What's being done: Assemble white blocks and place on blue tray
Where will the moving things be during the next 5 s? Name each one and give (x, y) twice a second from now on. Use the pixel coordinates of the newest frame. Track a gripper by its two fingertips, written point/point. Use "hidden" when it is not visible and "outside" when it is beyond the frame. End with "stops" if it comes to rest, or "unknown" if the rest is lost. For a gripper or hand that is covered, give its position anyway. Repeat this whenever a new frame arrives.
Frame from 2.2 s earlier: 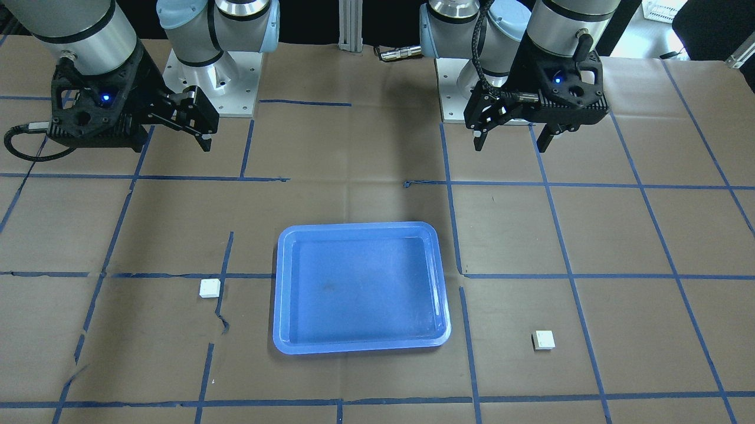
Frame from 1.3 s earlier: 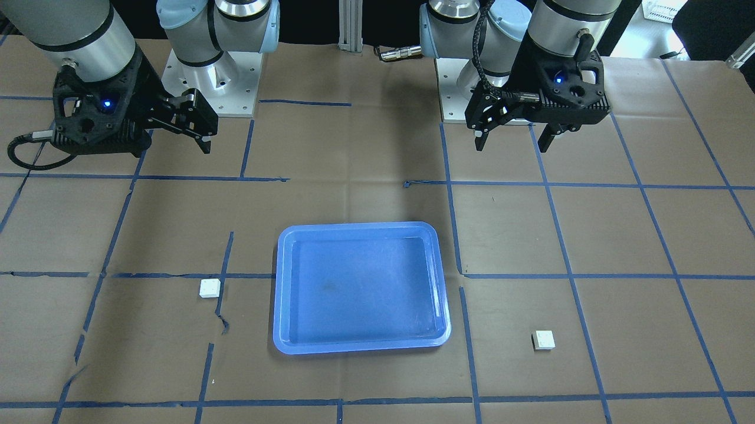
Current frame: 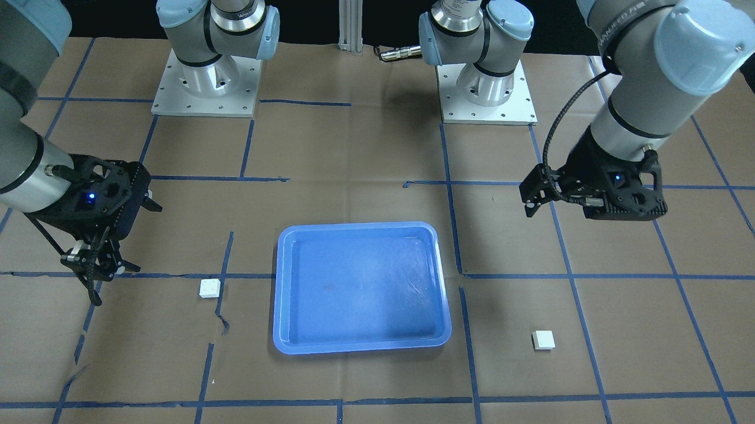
white block: (210, 287) (210, 287) (210, 287) (210, 287) (210, 287) (210, 287) (210, 287) (199, 283) (188, 279) (189, 266) (198, 248)
white block: (544, 340) (544, 340) (544, 340) (544, 340) (544, 340) (544, 340) (540, 342) (494, 326) (446, 309) (416, 296) (398, 284)
robot's left gripper: (582, 213)/(528, 212) (587, 289)/(538, 288) (573, 318)/(527, 317) (562, 328)/(519, 327) (560, 335)/(517, 334) (557, 338)/(518, 337) (546, 338)/(530, 338) (537, 336)/(520, 331) (469, 320)/(456, 308) (409, 298)/(403, 282) (397, 289)/(395, 274)
robot's right gripper: (160, 211)/(138, 266) (183, 243)/(174, 294) (201, 271)/(198, 315) (207, 276)/(206, 318) (211, 270)/(211, 311) (213, 272)/(211, 308) (214, 279)/(213, 303) (207, 286)/(205, 302) (191, 281)/(188, 299) (195, 250)/(190, 267) (206, 239)/(200, 257)

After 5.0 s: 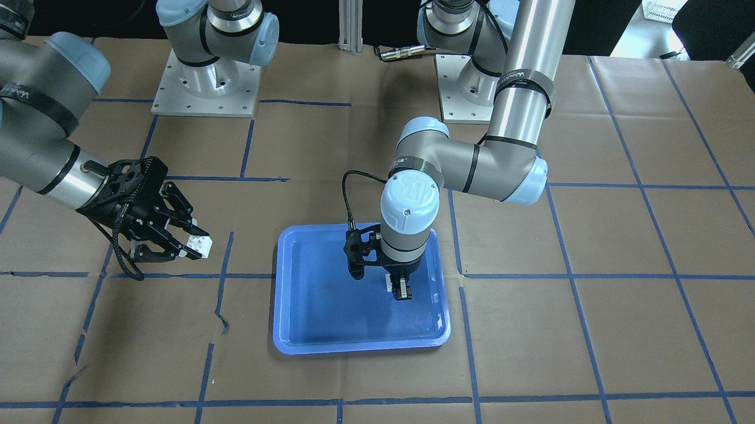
white block: (199, 246) (202, 245) (205, 244) (222, 245) (246, 246) (277, 253) (311, 266) (333, 279) (341, 281) (350, 284) (350, 284)
white block: (396, 283) (384, 283) (372, 283) stops
robot's left gripper: (396, 289)/(394, 274) (374, 287)/(373, 272) (370, 294)/(368, 271) (384, 285)/(378, 249) (442, 223)/(420, 187) (486, 181)/(446, 151) (522, 172)/(467, 154) (533, 162)/(474, 158) stops
robot's right gripper: (206, 239)/(200, 257) (211, 238)/(205, 256) (214, 237)/(208, 254) (215, 236)/(209, 253) (245, 236)/(242, 253) (296, 249)/(295, 265) (324, 262)/(324, 278) (339, 275)/(338, 291) (351, 279)/(350, 294) stops

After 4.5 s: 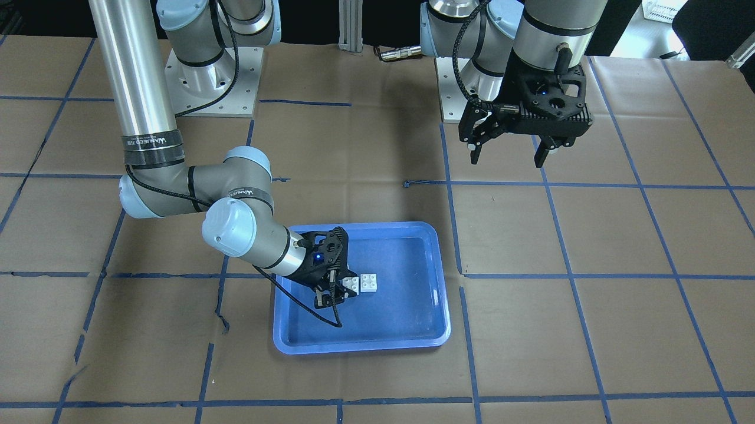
robot's right gripper: (354, 278)/(354, 294) (355, 278)/(355, 293) (358, 276)/(358, 291) (358, 276)/(358, 291) (358, 275)/(358, 291) (358, 275)/(358, 291) (358, 273)/(358, 292) (358, 271)/(357, 295) (349, 262)/(343, 304) (302, 244)/(283, 287) (237, 214)/(201, 254)

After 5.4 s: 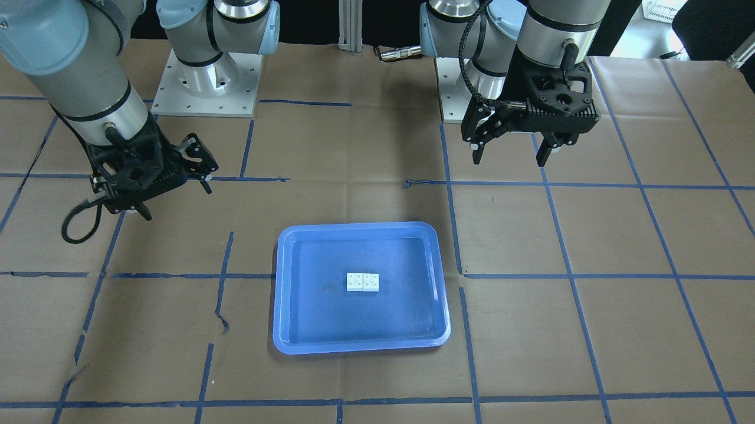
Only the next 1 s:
robot's right gripper: (209, 194)/(155, 219) (200, 152)/(138, 159) (212, 140)/(150, 143)

